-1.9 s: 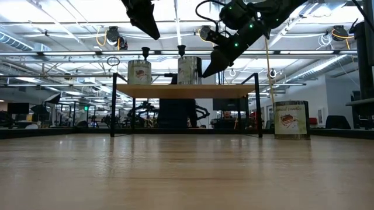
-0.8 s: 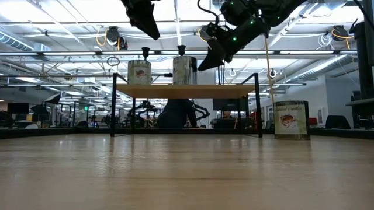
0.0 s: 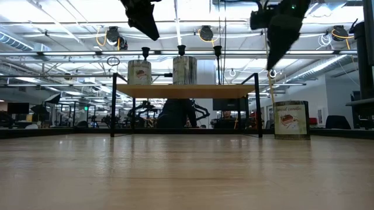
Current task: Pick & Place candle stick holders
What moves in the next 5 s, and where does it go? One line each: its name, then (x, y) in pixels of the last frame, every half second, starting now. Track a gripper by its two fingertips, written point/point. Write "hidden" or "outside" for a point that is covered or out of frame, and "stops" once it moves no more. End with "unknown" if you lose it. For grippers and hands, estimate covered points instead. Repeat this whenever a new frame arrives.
silver labeled candle holder: (292, 120) (292, 120) (292, 120) (276, 105) (228, 54) (225, 59) (228, 69) (232, 71) stops
robot's left gripper: (157, 40)/(158, 38) (158, 39)/(159, 36) (158, 39)/(159, 36) (158, 39)/(159, 36) (158, 39)/(159, 36) (159, 38)/(161, 35) (159, 38)/(160, 35) (159, 38)/(160, 35) (152, 38)/(153, 35) (117, 14)/(117, 10) (98, 27)/(98, 24)
robot's right gripper: (268, 67)/(268, 68) (285, 99)/(287, 99) (287, 102)/(287, 102) (278, 89)/(278, 89) (235, 20)/(235, 20) (226, 39)/(226, 39) (229, 54)/(229, 54) (228, 56)/(229, 56) (226, 41)/(227, 43) (251, 22)/(250, 25) (275, 25)/(273, 28)

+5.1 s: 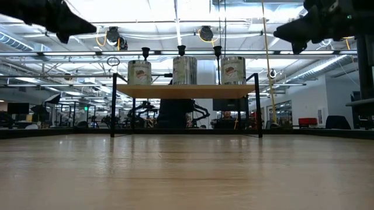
robot's left gripper: (97, 29)/(97, 28) (97, 42)/(97, 42) (101, 51)/(101, 51) (102, 56)/(101, 56) (100, 71)/(100, 71) (99, 75)/(99, 74) stops
robot's right gripper: (277, 28)/(275, 31) (283, 46)/(282, 48) (278, 60)/(278, 61) (278, 64)/(278, 65) stops

